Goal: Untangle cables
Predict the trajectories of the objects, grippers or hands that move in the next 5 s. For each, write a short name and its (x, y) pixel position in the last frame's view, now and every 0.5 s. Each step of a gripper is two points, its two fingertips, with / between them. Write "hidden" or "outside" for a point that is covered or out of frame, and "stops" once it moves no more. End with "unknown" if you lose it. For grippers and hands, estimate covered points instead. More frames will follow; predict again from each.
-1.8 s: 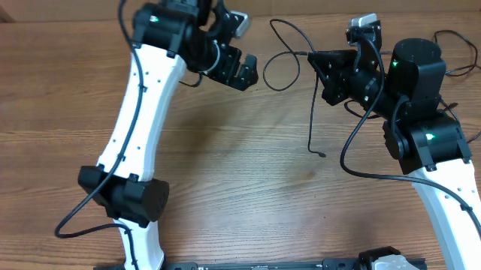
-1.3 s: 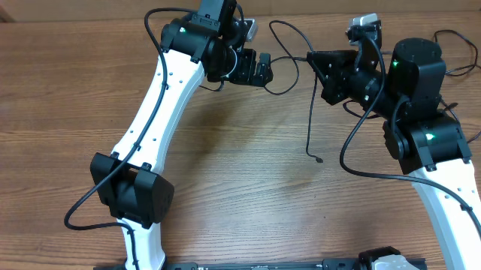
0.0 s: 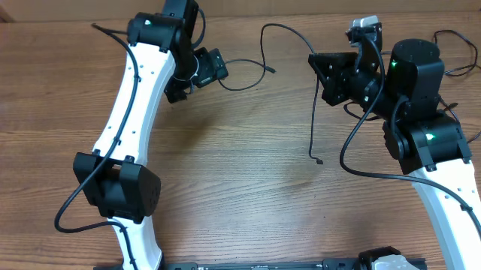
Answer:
thin black USB cable: (280, 73) (267, 74) (268, 70) (300, 89) (290, 92) (300, 92) (302, 89) (291, 90) stops
robot's left gripper: (187, 96)/(221, 77) (161, 101)/(193, 79) (173, 104)/(198, 74) (170, 106)/(185, 71) (182, 86)/(213, 65) (222, 83)/(253, 97) (231, 83)/(261, 101) (231, 87)/(262, 101) (220, 83)/(254, 93) (225, 90)/(258, 99) (221, 87)/(251, 91)
robot's right gripper: (312, 59)/(312, 59) (312, 59)/(312, 59) (312, 61)/(312, 61) (314, 63)/(314, 63) (314, 62)/(314, 62) (314, 61)/(314, 61) (312, 60)/(312, 60) (308, 61)/(308, 61) (301, 63)/(301, 63) (302, 62)/(302, 62) (305, 60)/(305, 60)

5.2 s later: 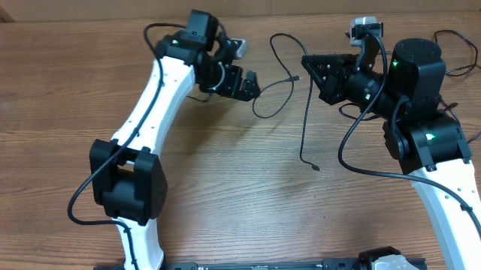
thin black USB cable: (289, 92) (286, 91) (272, 85) (269, 86) (265, 87) (265, 90) (277, 95) (289, 99) (311, 106) (372, 124) (423, 146)
robot's left gripper: (229, 88)/(259, 93) (210, 91)/(246, 93) (172, 114)/(203, 99) (166, 123)/(192, 100) (175, 126)/(197, 99) (171, 134)/(185, 103) (174, 128)/(192, 98) (201, 99)/(225, 78) (195, 107)/(227, 99) (200, 85)/(240, 94) (199, 85)/(239, 94)
robot's right gripper: (305, 60)/(305, 60) (301, 63)/(301, 63) (301, 63)/(301, 63) (301, 63)/(301, 63) (301, 63)/(301, 63) (301, 65)/(301, 65) (302, 65)/(302, 65) (307, 66)/(307, 66) (354, 71)/(354, 71) (426, 93)/(426, 93) outside

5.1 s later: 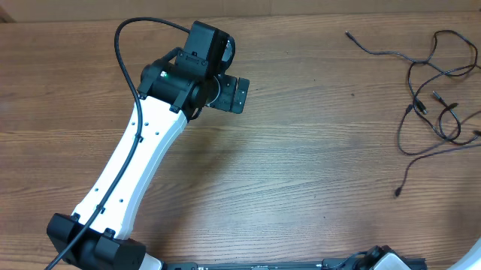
thin black USB cable: (432, 151) (450, 164) (449, 168) (446, 166) (443, 163) (440, 160) (441, 147) stops
robot's left gripper: (199, 85)/(239, 94) (198, 85)/(238, 94) (198, 85)/(238, 94) (198, 85)/(238, 94) (198, 85)/(238, 94) (198, 85)/(238, 94) (198, 85)/(238, 94) (198, 85)/(238, 94) (198, 85)/(238, 94) (198, 85)/(238, 94) (189, 71)/(233, 80)
robot's right gripper: outside outside outside outside outside (430, 86)/(458, 109) (335, 86)/(369, 92) (329, 87)/(363, 92) stops

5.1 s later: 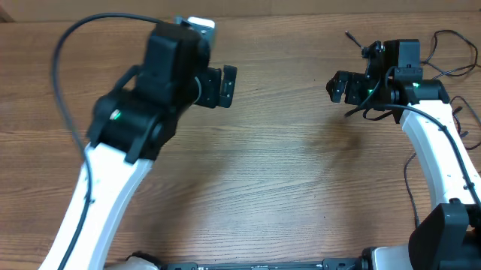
robot's left gripper: (182, 64)/(229, 73) (131, 39)/(187, 43) (89, 92)/(145, 94) (100, 138)/(148, 139) (118, 158)/(157, 153) (116, 162)/(156, 156) stops
robot's right gripper: (329, 87)/(363, 92) (329, 87)/(363, 92) (329, 87)/(363, 92) (329, 87)/(363, 92) (329, 87)/(363, 92) (329, 87)/(363, 92) (329, 87)/(363, 92) (329, 87)/(363, 92) (329, 87)/(363, 92) (338, 67)/(376, 70) (335, 112)/(371, 108)

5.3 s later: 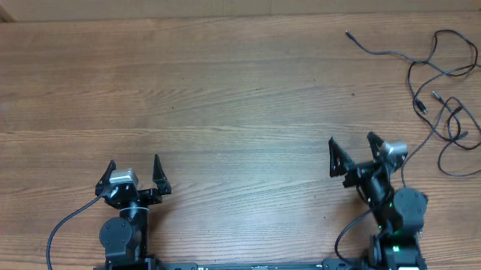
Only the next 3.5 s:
robot's right gripper: (332, 141)/(367, 134) (334, 155)/(369, 149) (338, 154)/(376, 147) (350, 149)/(389, 149) (343, 152)/(384, 147) stops

